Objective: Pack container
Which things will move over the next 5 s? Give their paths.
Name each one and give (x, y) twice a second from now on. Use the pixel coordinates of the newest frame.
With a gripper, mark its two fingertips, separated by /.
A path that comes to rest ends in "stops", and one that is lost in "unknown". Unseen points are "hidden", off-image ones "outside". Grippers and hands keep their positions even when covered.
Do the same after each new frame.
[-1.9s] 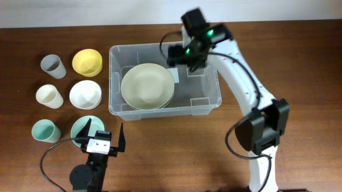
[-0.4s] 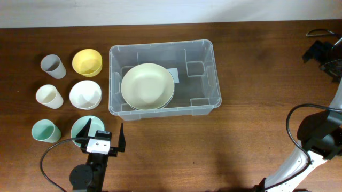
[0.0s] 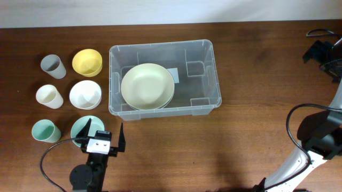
robot's left gripper: (91, 119)/(121, 124) (90, 112)/(123, 120) (74, 53)/(111, 67) (63, 41)/(97, 45) (69, 65)/(99, 64) (79, 82)/(106, 78) (75, 88)/(101, 82) (81, 95)/(106, 89) (87, 99)/(110, 94) (97, 97)/(99, 97) (96, 96)/(96, 96)

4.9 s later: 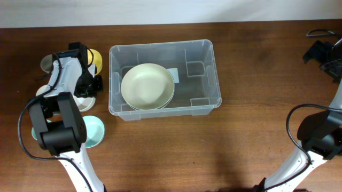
white bowl: (81, 97) (79, 69) hidden hidden hidden (188, 59) (188, 63) (188, 70) stops
robot's left gripper: (96, 96)/(96, 96) (95, 73)/(95, 73) (130, 39)/(130, 39) (194, 45)/(194, 45) (195, 60)/(195, 60) (197, 65)/(197, 65) (197, 71)/(197, 71) (193, 68)/(201, 73) (160, 27)/(186, 37) (76, 39)/(104, 34) (79, 51)/(103, 44)

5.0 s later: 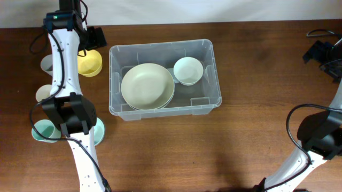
yellow bowl: (87, 62) (87, 62) (87, 62) (87, 62) (87, 62) (81, 43) (90, 21) (148, 38) (185, 53) (186, 59) (188, 64)
robot's left gripper: (79, 51)/(103, 44) (76, 50)/(101, 47) (87, 62)/(108, 63) (89, 63)/(109, 64) (98, 67)/(105, 67) (98, 56)/(98, 56) (109, 23)/(109, 23) (180, 48)/(180, 48) (192, 64)/(192, 64) (195, 66)/(196, 66) (199, 70)/(199, 70)

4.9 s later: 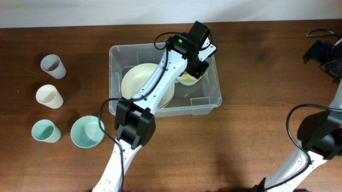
yellow bowl: (188, 63) (188, 66) (188, 69) stops
robot's left gripper: (198, 70)/(198, 70) (193, 66)/(204, 74) (150, 41)/(175, 54) (70, 48)/(106, 45) (75, 96)/(107, 89) (80, 130)/(110, 120) (92, 135)/(119, 129) (97, 138)/(123, 134) (93, 136)/(120, 131) (79, 145)/(105, 133) (77, 149)/(102, 134)

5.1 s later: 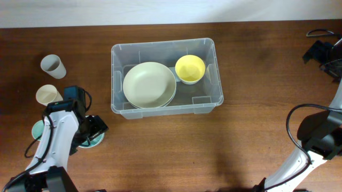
mint green bowl: (88, 132) (88, 132) (88, 132) (88, 132) (87, 131) (82, 113) (77, 90) (136, 22) (193, 41) (192, 51) (191, 60)
robot's left gripper: (76, 150)/(100, 133) (68, 157)/(86, 134) (67, 158)/(82, 134) (74, 155)/(83, 141) (80, 147)/(80, 147) (81, 143)/(81, 143) (68, 102)/(68, 102) (121, 31)/(121, 30) (176, 42)/(176, 42) (176, 51)/(176, 51) (176, 61)/(176, 61)

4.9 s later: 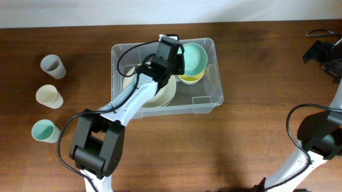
mint green bowl: (191, 59) (191, 64) (191, 67) stops
cream cup: (50, 97) (50, 97) (50, 97) (50, 97) hidden hidden (50, 97) (51, 97) (53, 97) (56, 97) (57, 98)
robot's left gripper: (176, 59)/(177, 59) (176, 65)/(176, 65) (174, 64)/(180, 64) (129, 47)/(156, 45) (44, 72)/(75, 61) (48, 89)/(74, 78) (53, 93)/(77, 83) (55, 94)/(79, 85) (64, 95)/(75, 91) (68, 96)/(68, 96) (78, 95)/(79, 94)

